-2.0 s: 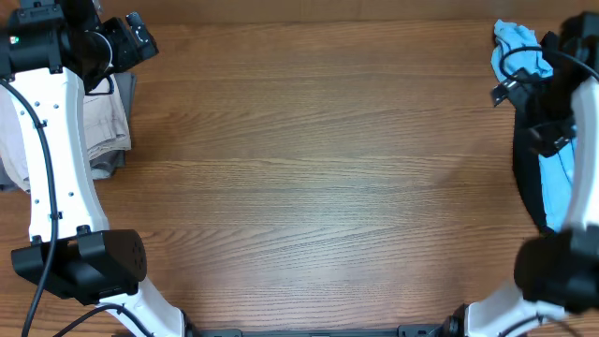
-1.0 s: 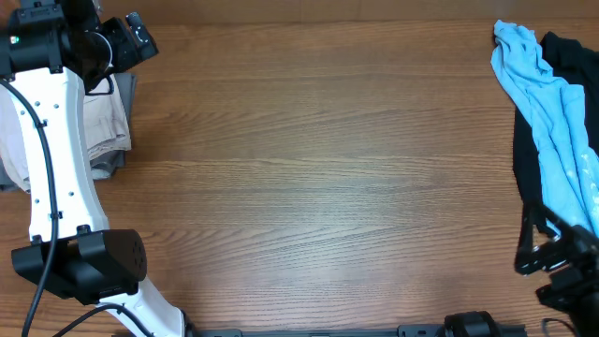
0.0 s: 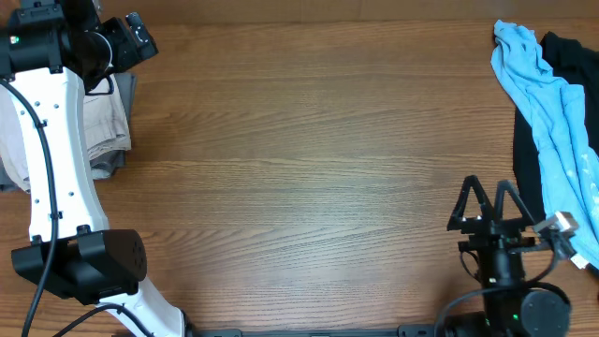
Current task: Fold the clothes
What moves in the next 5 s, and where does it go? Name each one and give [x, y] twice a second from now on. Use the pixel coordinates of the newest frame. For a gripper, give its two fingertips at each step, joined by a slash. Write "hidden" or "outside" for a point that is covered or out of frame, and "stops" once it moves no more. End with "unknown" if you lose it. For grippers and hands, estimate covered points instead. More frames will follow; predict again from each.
robot's left gripper: [109, 69]/[152, 43] [109, 69]/[152, 43] [109, 70]/[152, 43] [109, 69]/[152, 43] [109, 69]/[152, 43] [109, 69]/[152, 43] [109, 69]/[152, 43] [109, 69]/[152, 43] [114, 56]/[164, 32] [125, 135]/[188, 124] [155, 213]/[207, 206]
robot's right gripper: [467, 177]/[500, 181] [454, 178]/[485, 180] [450, 179]/[486, 181] [435, 183]/[476, 185] [428, 188]/[472, 190] [418, 195]/[469, 186] stops

